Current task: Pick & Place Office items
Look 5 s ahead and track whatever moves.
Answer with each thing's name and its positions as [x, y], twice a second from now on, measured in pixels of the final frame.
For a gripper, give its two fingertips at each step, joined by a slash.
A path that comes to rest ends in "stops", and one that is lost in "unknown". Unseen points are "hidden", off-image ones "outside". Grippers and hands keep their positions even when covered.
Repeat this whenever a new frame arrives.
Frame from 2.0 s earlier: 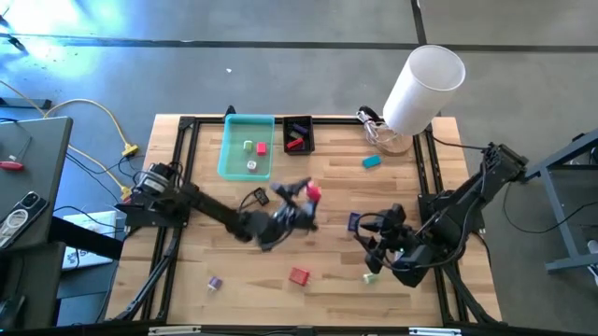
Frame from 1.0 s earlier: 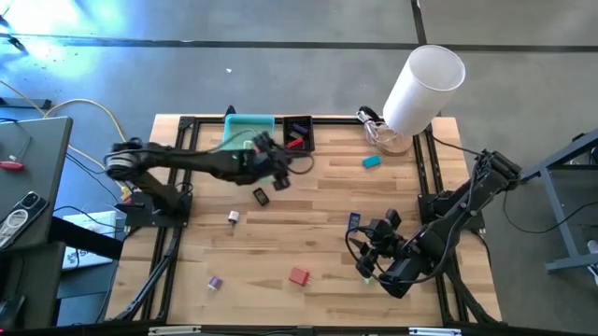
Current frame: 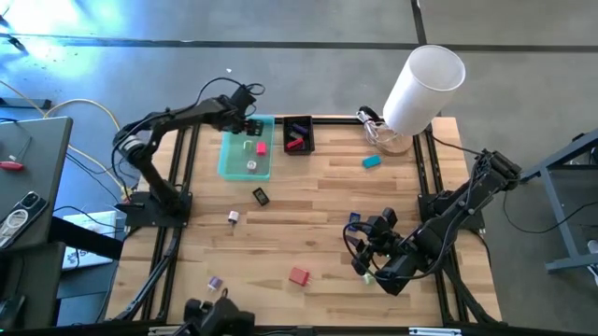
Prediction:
robot's left gripper: [238, 128]/[251, 130] [240, 126]/[253, 128] [239, 126]/[254, 128] [241, 118]/[256, 121] [229, 121]/[244, 129] [239, 171]/[249, 185] [254, 203]/[260, 221] [258, 214]/[261, 234] [260, 204]/[265, 223] stops
robot's right gripper: [346, 234]/[352, 226] [345, 235]/[351, 226] [345, 235]/[351, 226] [345, 235]/[351, 226] [342, 224]/[348, 215] [342, 236]/[346, 226] [355, 263]/[359, 255] [364, 275]/[368, 265] [357, 269]/[360, 259] [357, 275]/[362, 256] [365, 288]/[370, 268]

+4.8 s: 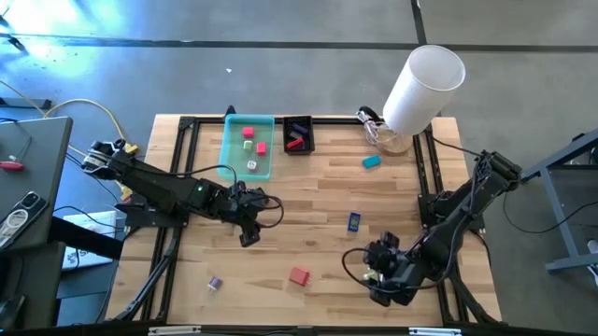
pale green cube with white end: [370, 277] [370, 277] [370, 277] hidden hidden hidden hidden hidden hidden hidden [377, 256]
robot's left gripper: [259, 206]/[265, 225] [259, 207]/[265, 226] [259, 207]/[265, 225] [259, 206]/[265, 225] [259, 206]/[265, 224] [261, 206]/[266, 225] [264, 207]/[269, 226] [264, 207]/[270, 226] [264, 207]/[270, 225] [266, 206]/[271, 225] [272, 209]/[276, 229]
robot's right gripper: [360, 281]/[365, 261] [376, 292]/[382, 274] [389, 282]/[395, 264] [385, 279]/[385, 261] [380, 283]/[380, 264] [373, 287]/[372, 268] [373, 288]/[369, 270] [371, 283]/[369, 272] [369, 280]/[368, 272] [387, 268]/[389, 261] [375, 258]/[378, 251]

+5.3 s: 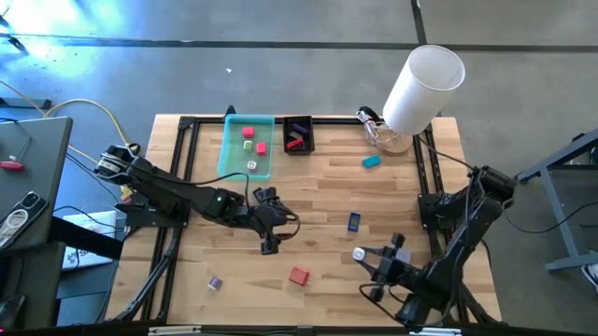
pale green cube with white end: [359, 254] [335, 267] [312, 273] [303, 272] [298, 269] [303, 270] [315, 267] [307, 273] [296, 274] stops
robot's left gripper: [292, 212]/[293, 233] [298, 213]/[299, 234] [289, 221]/[290, 242] [283, 233]/[284, 252] [292, 237]/[293, 255] [295, 228]/[297, 247] [300, 229]/[300, 247] [299, 248]/[298, 264] [297, 253]/[294, 267] [299, 250]/[297, 265] [303, 248]/[299, 264]
robot's right gripper: [357, 256]/[360, 248] [333, 270]/[335, 261] [313, 278]/[313, 269] [302, 281]/[302, 272] [298, 278]/[298, 269] [299, 277]/[298, 268] [319, 273]/[319, 264] [303, 278]/[303, 269] [294, 278]/[293, 269] stops

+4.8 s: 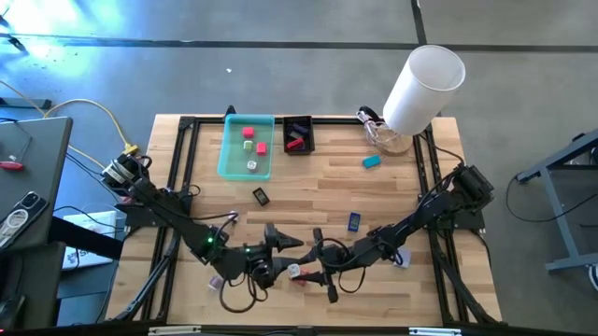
pale green cube with white end: [293, 270] [293, 271] [289, 260] [289, 259] [289, 259] [288, 258] [283, 254] [277, 240] hidden hidden hidden
robot's left gripper: [304, 244]/[301, 260] [302, 254]/[298, 269] [303, 256]/[298, 270] [303, 251]/[299, 265] [303, 252]/[299, 264] [303, 252]/[299, 264] [297, 247]/[296, 259] [290, 215]/[295, 228] [272, 122]/[282, 132] [247, 123]/[259, 130] [239, 131]/[251, 136]
robot's right gripper: [293, 277]/[291, 268] [293, 276]/[291, 267] [288, 264]/[287, 255] [288, 264]/[287, 256] [288, 264]/[287, 256] [289, 267]/[288, 255] [299, 252]/[302, 234] [347, 228]/[357, 214] [351, 231]/[361, 219] [351, 235]/[360, 224] [349, 237]/[358, 226]

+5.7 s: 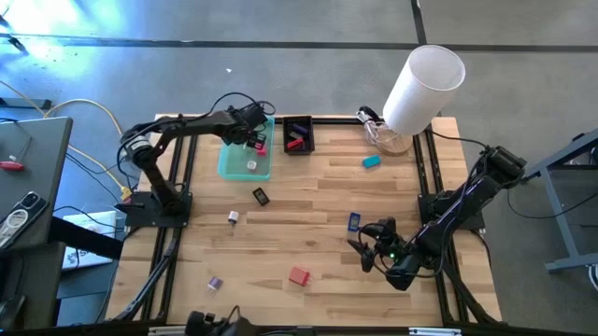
pale green cube: [248, 146] [252, 154] hidden hidden hidden hidden [258, 159] stops
robot's left gripper: [235, 134]/[247, 138] [235, 138]/[247, 143] [238, 141]/[248, 148] [237, 141]/[248, 148] [238, 142]/[249, 150] [240, 145]/[251, 153] [241, 145]/[254, 154] [244, 136]/[256, 146] [241, 171]/[248, 182] [242, 203]/[236, 222] [253, 207]/[246, 225]
robot's right gripper: [349, 239]/[357, 229] [347, 244]/[355, 232] [347, 246]/[354, 233] [347, 246]/[354, 233] [346, 247]/[353, 234] [345, 250]/[352, 236] [343, 258]/[347, 242] stops

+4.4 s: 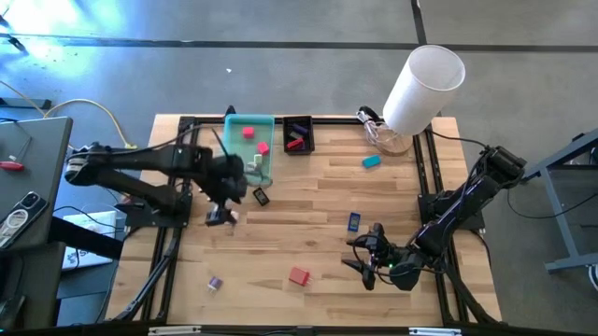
black rectangular block: [261, 196] hidden hidden hidden hidden hidden hidden hidden hidden hidden [302, 299]
robot's left gripper: [240, 203]/[236, 221] [252, 206]/[245, 224] [251, 211]/[245, 229] [257, 199]/[246, 214] [266, 193]/[256, 208] [267, 196]/[256, 210] [265, 199]/[256, 210] [263, 206]/[257, 211] [274, 214]/[268, 219] [302, 254]/[295, 260] [301, 308]/[294, 313]
robot's right gripper: [342, 260]/[347, 244] [342, 260]/[346, 244] [342, 260]/[346, 244] [342, 260]/[346, 244] [342, 260]/[346, 244] [342, 260]/[346, 244] [342, 260]/[346, 244] [342, 260]/[346, 244] [342, 260]/[346, 244] [342, 261]/[345, 244] [335, 276]/[335, 256]

